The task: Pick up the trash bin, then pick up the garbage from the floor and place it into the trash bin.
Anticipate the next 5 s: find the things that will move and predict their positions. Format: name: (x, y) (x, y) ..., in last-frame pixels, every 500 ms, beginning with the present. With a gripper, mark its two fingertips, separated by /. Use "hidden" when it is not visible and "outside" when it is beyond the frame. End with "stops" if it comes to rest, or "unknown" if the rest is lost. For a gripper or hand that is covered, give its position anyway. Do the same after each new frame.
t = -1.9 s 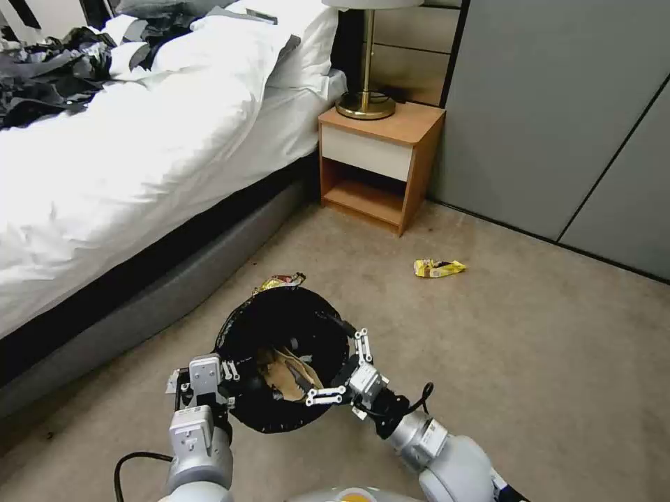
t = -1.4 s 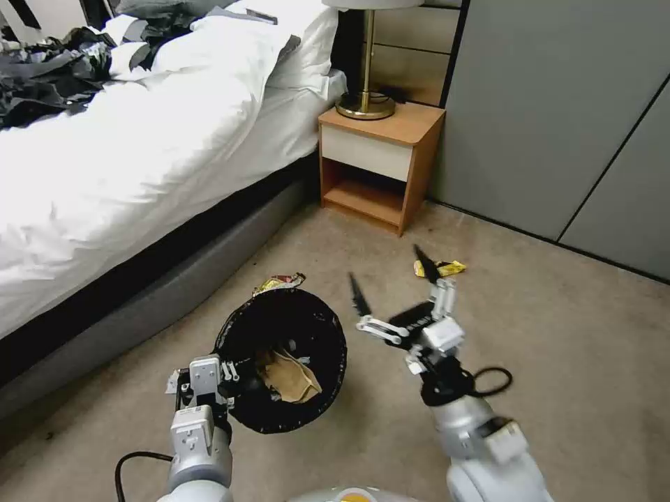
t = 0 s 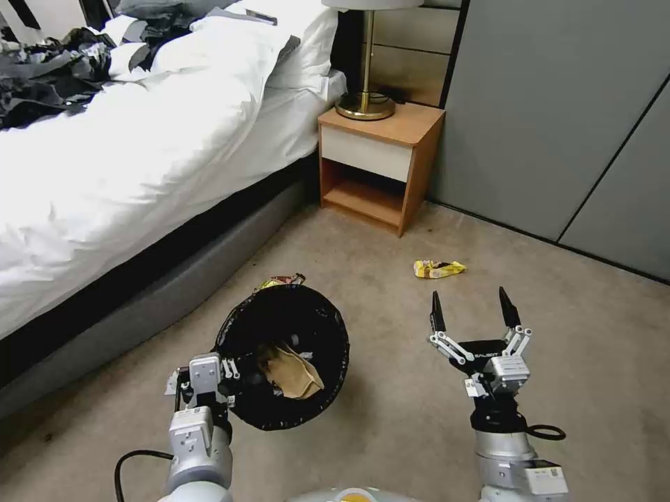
black trash bin: (283, 357) (283, 357) (283, 357) (283, 358) (282, 360) (281, 362) (278, 365) (275, 369) stops
yellow snack wrapper: (439, 269) (446, 293) (454, 317) (461, 336) (461, 336) (461, 336) (461, 336) (461, 336) (461, 336) (461, 340) (459, 354)
small white wrapper: (183, 384) hidden hidden hidden hidden (130, 500) stops
crumpled brown paper: (291, 371) (291, 371) (291, 371) (291, 372) (290, 374) (290, 376) (288, 380) (286, 385) stops
robot's left gripper: (220, 340)/(221, 340) (220, 342)/(220, 342) (220, 342)/(221, 342) (220, 342)/(221, 342) (220, 343)/(220, 343) (219, 344)/(220, 344) (215, 348)/(215, 348) (215, 353)/(215, 353) stops
robot's right gripper: (500, 291)/(436, 295) (503, 289)/(439, 293) (502, 287)/(439, 291) (503, 281)/(439, 288) (516, 255)/(450, 264) (525, 243)/(471, 241) (483, 274)/(445, 267) (478, 307)/(443, 300) (489, 319)/(455, 308) (491, 336)/(458, 323) (498, 356)/(464, 341)

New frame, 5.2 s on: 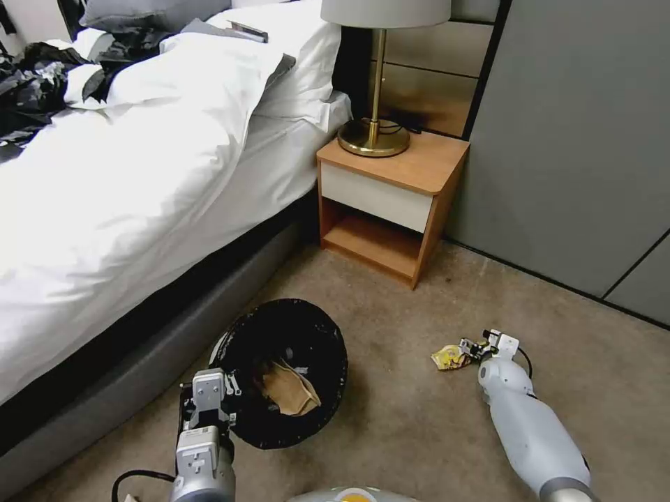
black trash bin: (280, 373) (280, 371) (281, 370) (282, 369) (284, 373) (289, 373) (292, 374) (295, 374) (294, 371) (295, 373) (293, 377)
yellow snack wrapper: (460, 356) (467, 368) (483, 370) (492, 334) (440, 243) (344, 306) (318, 337) (310, 348) (295, 363) (290, 366) (287, 370)
crumpled brown paper: (289, 388) (290, 386) (291, 385) (292, 384) (294, 388) (299, 388) (302, 389) (304, 388) (304, 386) (305, 389) (304, 394)
robot's left gripper: (219, 354)/(219, 354) (219, 353)/(219, 352) (220, 352)/(221, 351) (220, 350)/(221, 350) (224, 353)/(225, 353) (230, 353)/(231, 353) stops
robot's right gripper: (499, 357)/(466, 343) (489, 354)/(473, 347) (477, 351)/(477, 351) (486, 308)/(486, 308) (424, 195)/(424, 195) (317, 276)/(317, 276) (274, 315)/(274, 315) (272, 325)/(271, 326) (290, 323)/(266, 348) (305, 308)/(264, 353) (357, 236)/(299, 281)

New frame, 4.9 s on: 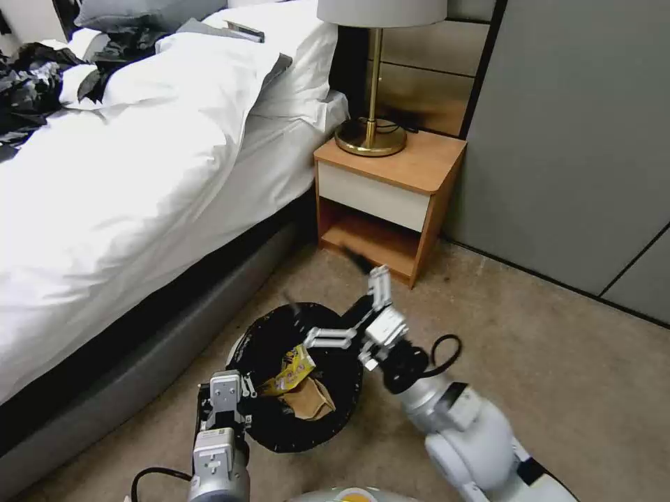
gold and silver foil wrapper: hidden hidden hidden hidden hidden (362, 346) (383, 350) (398, 352) stops
small white wrapper: (130, 500) (130, 500) (139, 497) (149, 494) (183, 468) hidden hidden hidden hidden hidden hidden
robot's right gripper: (342, 246)/(287, 294) (439, 249)/(378, 265) (450, 265)/(392, 277) (448, 264)/(390, 277) (446, 262)/(387, 276) (442, 263)/(385, 278) (439, 266)/(382, 281) (444, 268)/(388, 283) (420, 292)/(381, 324) (404, 331)/(380, 367) (410, 319)/(389, 351)

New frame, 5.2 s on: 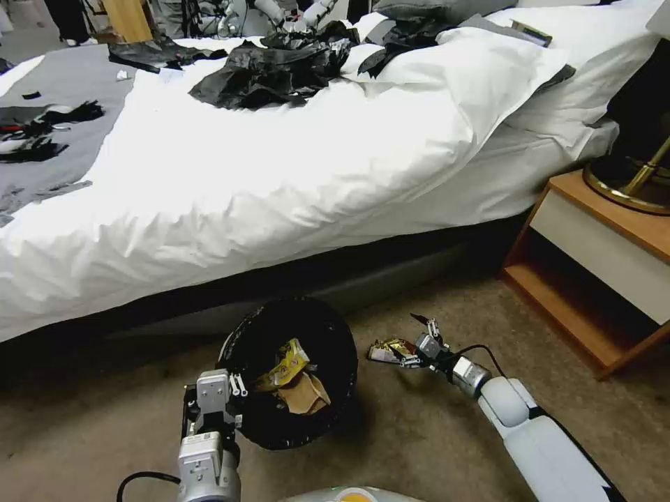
black trash bin: (287, 373) (287, 373) (286, 374) (286, 375) (286, 375) (287, 375) (288, 376) (290, 376) (292, 376) (296, 379) (301, 382)
gold and silver foil wrapper: (398, 352) (398, 352) (398, 352) (398, 352) (399, 349) (400, 346) (380, 342) (346, 337) (312, 332) (285, 362) (288, 361)
crumpled brown paper: (300, 390) (300, 390) (300, 392) (299, 393) (300, 393) (300, 392) (301, 393) (303, 393) (304, 394) (308, 396) (312, 399)
robot's left gripper: (226, 353)/(226, 353) (226, 353)/(226, 353) (226, 356)/(226, 356) (226, 356)/(226, 356) (224, 357)/(224, 357) (225, 356)/(225, 356) (225, 355)/(225, 354) (227, 356)/(228, 356) (231, 356)/(231, 356) (237, 357)/(237, 357) (242, 359)/(242, 359)
robot's right gripper: (411, 315)/(390, 346) (405, 328)/(383, 356) (420, 335)/(396, 358) (417, 341)/(398, 355) (407, 357)/(402, 361) (410, 361)/(410, 361) (399, 320)/(399, 320) (376, 295)/(376, 295) (323, 332)/(323, 333) (296, 371)/(296, 371) (295, 370)/(294, 370)

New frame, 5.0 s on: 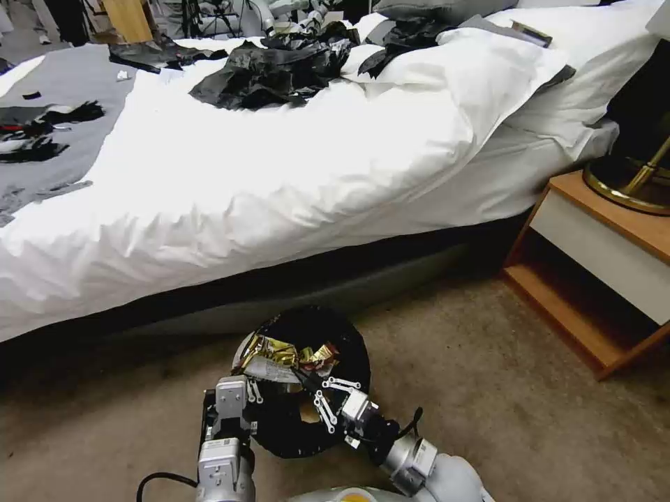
black trash bin: (301, 382) (296, 379) (294, 376) (290, 375) (287, 374) stops
gold and silver foil wrapper: (288, 361) (288, 363) (286, 380) (283, 379) stops
crumpled brown paper: (312, 399) (308, 396) (307, 394) (304, 393) (300, 391) stops
robot's left gripper: (242, 359)/(242, 359) (237, 356)/(237, 356) (234, 354)/(234, 354) (232, 355)/(232, 355) (225, 355)/(226, 355) (221, 353)/(221, 353) stops
robot's right gripper: (295, 370)/(294, 370) (302, 367)/(299, 371) (318, 350)/(293, 382) (341, 319)/(297, 370) (422, 270)/(362, 300) (433, 296)/(378, 316) (437, 290)/(382, 309) (436, 286)/(380, 306) (432, 289)/(377, 309) (431, 286)/(377, 307) (435, 291)/(380, 311)

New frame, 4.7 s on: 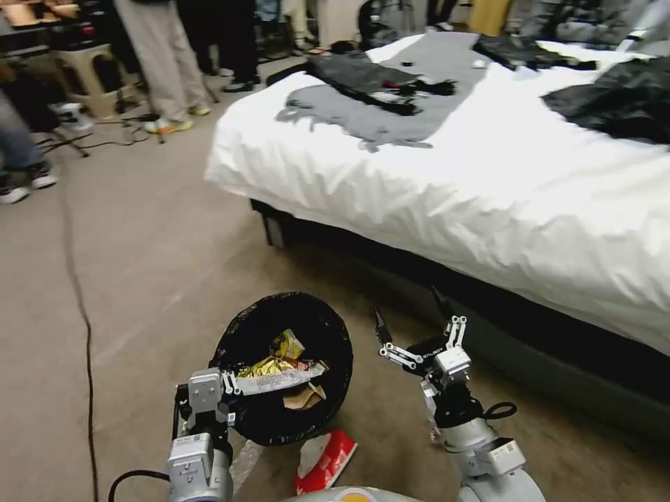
small white wrapper: (438, 419) (445, 423) (445, 423) (445, 423) (445, 423) (445, 423) (445, 421) (445, 420) (445, 418) (424, 378) (399, 330)
robot's right gripper: (431, 288)/(376, 309) (441, 295)/(386, 313) (457, 317)/(405, 324) (450, 359)/(404, 362) (451, 388)/(410, 388) (465, 402)/(425, 400) (463, 416)/(424, 413) (456, 415)/(429, 413) (445, 413)/(441, 412) (446, 404)/(445, 404) (435, 327)/(435, 327)

